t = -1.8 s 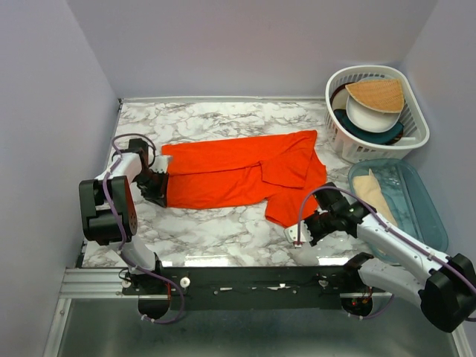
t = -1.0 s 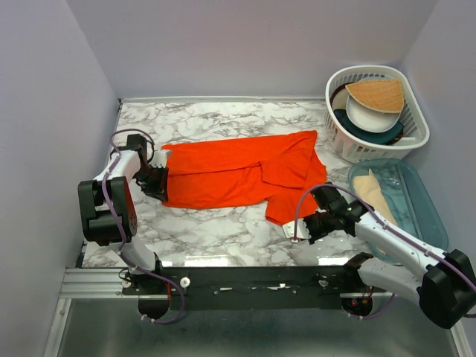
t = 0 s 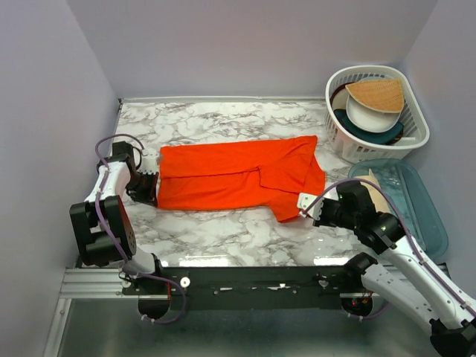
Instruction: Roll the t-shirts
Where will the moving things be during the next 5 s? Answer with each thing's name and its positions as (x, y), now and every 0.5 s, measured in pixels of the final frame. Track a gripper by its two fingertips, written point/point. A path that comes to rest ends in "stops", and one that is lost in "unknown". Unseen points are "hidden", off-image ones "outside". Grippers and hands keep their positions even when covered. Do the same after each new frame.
orange t-shirt: (245, 176) (245, 174) (242, 168) (242, 166) (241, 165) (240, 164) (239, 164) (240, 164) (240, 163) (241, 162) (237, 163)
robot's left gripper: (157, 205)/(157, 205) (156, 195)/(156, 195) (158, 178)/(158, 178) (160, 170)/(160, 170) (162, 167)/(162, 167) (157, 167)/(157, 167) (156, 160)/(159, 160) (165, 166)/(165, 166) (177, 183)/(177, 183) (173, 183)/(173, 183) (167, 184)/(167, 184)
robot's right gripper: (313, 208)/(313, 208) (312, 188)/(312, 188) (314, 159)/(314, 159) (308, 142)/(308, 142) (304, 136)/(304, 136) (300, 132)/(300, 132) (297, 128)/(301, 121) (312, 169)/(314, 162) (311, 182)/(312, 178) (319, 176)/(319, 172) (326, 175)/(327, 171)

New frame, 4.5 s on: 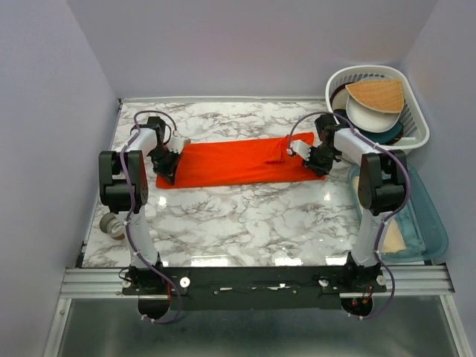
orange t-shirt: (241, 162) (237, 163) (234, 164) (234, 164) (234, 164) (234, 164) (234, 164) (234, 164) (234, 164) (233, 164) (231, 165)
robot's left gripper: (172, 183)/(172, 183) (165, 184)/(165, 184) (183, 150)/(189, 153) (252, 142)/(258, 151) (267, 155)/(272, 164) (268, 158)/(271, 163) (264, 153)/(265, 153) (239, 148)/(248, 150) (238, 139)/(240, 140) (186, 173)/(186, 173) (183, 187)/(183, 187)
robot's right gripper: (319, 176)/(320, 173) (327, 174)/(327, 169) (302, 150)/(303, 143) (314, 140)/(320, 134) (321, 143)/(328, 138) (321, 144)/(328, 139) (320, 144)/(326, 139) (320, 144)/(326, 139) (314, 148)/(318, 145) (284, 162)/(284, 162) (282, 153)/(282, 153)

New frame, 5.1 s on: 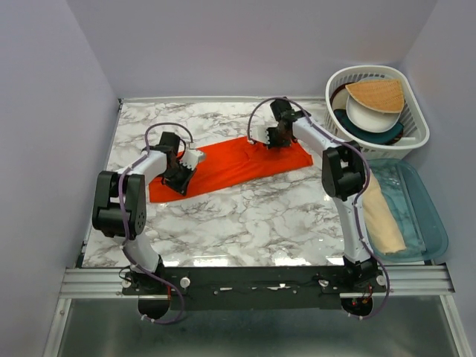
orange t-shirt: (230, 164) (229, 162) (229, 160) (240, 170) (257, 181) (255, 180) (255, 177) (250, 176) stops
robot's left gripper: (185, 194)/(185, 194) (182, 188)/(182, 188) (178, 196)/(178, 196) (206, 223)/(206, 223) (269, 235)/(269, 235) (245, 227)/(245, 229) (225, 172)/(226, 175) (203, 166)/(205, 168) (193, 172)/(203, 177) (194, 201)/(205, 201) (209, 229)/(220, 226)
robot's right gripper: (277, 145)/(277, 145) (278, 110)/(278, 110) (288, 146)/(288, 146) (285, 135)/(285, 135) (285, 144)/(285, 144) (281, 139)/(281, 139) (269, 133)/(269, 133) (251, 130)/(251, 130) (256, 131)/(256, 120) (271, 158)/(283, 146) (280, 238)/(290, 236)

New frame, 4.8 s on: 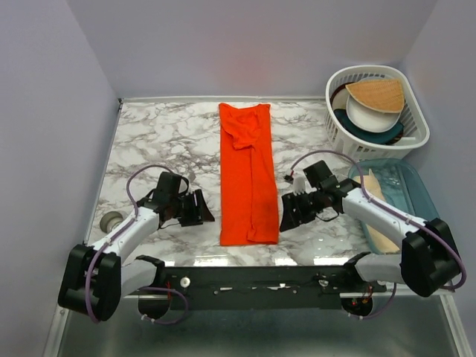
robot's left gripper: (203, 222)/(214, 219) (220, 239)/(231, 237) (221, 240)/(230, 238) (222, 241)/(227, 240) (225, 242)/(225, 242) (223, 235)/(223, 235) (224, 228)/(224, 228) (228, 234)/(228, 234) (229, 245)/(229, 245) (230, 233)/(230, 233) (229, 216)/(229, 216)
robot's right gripper: (280, 229)/(290, 226) (278, 241)/(287, 242) (272, 235)/(281, 238) (271, 239)/(276, 241) (275, 245)/(275, 245) (275, 238)/(275, 238) (278, 231)/(278, 231) (277, 237)/(277, 237) (278, 241)/(278, 241) (278, 232)/(278, 232) (276, 217)/(276, 217)

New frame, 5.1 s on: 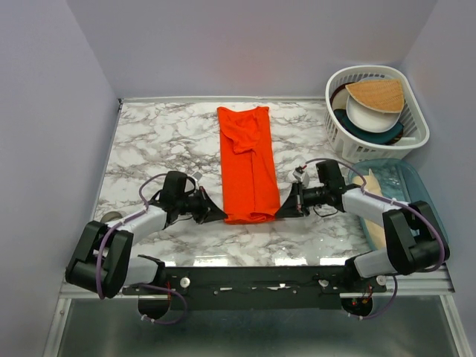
robot's left gripper: (227, 215)/(227, 215) (226, 211)/(226, 211) (212, 190)/(217, 187) (224, 203)/(224, 203) (227, 211)/(227, 211) (218, 187)/(219, 187) (231, 219)/(232, 230) (234, 218)/(233, 231) (235, 221)/(235, 221) (233, 215)/(233, 215) (233, 215)/(233, 215)
robot's right gripper: (276, 215)/(276, 215) (274, 211)/(274, 211) (275, 188)/(278, 189) (276, 195)/(277, 190) (270, 206)/(270, 204) (267, 197)/(268, 194) (277, 190)/(279, 183) (284, 201)/(287, 193) (290, 212)/(291, 201) (277, 231)/(274, 218) (261, 226)/(258, 211)

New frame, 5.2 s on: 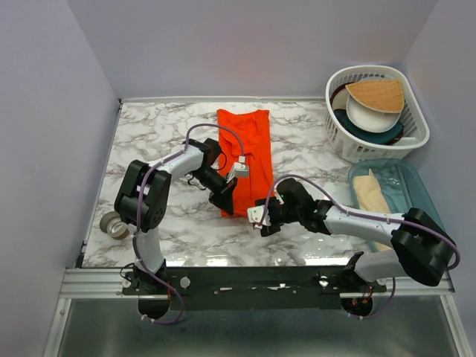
orange t-shirt: (246, 164) (245, 163) (245, 164) (247, 166) (248, 168) (248, 168) (248, 166) (248, 165) (248, 165) (248, 165) (250, 175)
robot's left gripper: (233, 214)/(233, 214) (234, 210)/(234, 210) (231, 212)/(231, 212) (221, 205)/(222, 224) (239, 212)/(239, 227) (239, 210)/(240, 224) (238, 207)/(241, 223) (233, 213)/(234, 228) (233, 214)/(234, 227) (237, 215)/(237, 218) (233, 224)/(233, 224)
robot's right gripper: (257, 226)/(254, 208) (255, 222)/(254, 205) (262, 213)/(261, 211) (266, 214)/(266, 214) (269, 216)/(269, 216) (270, 216)/(270, 216) (270, 213)/(270, 213) (269, 212)/(269, 211) (268, 214)/(268, 214) (268, 214)/(268, 214) (270, 225)/(270, 225)

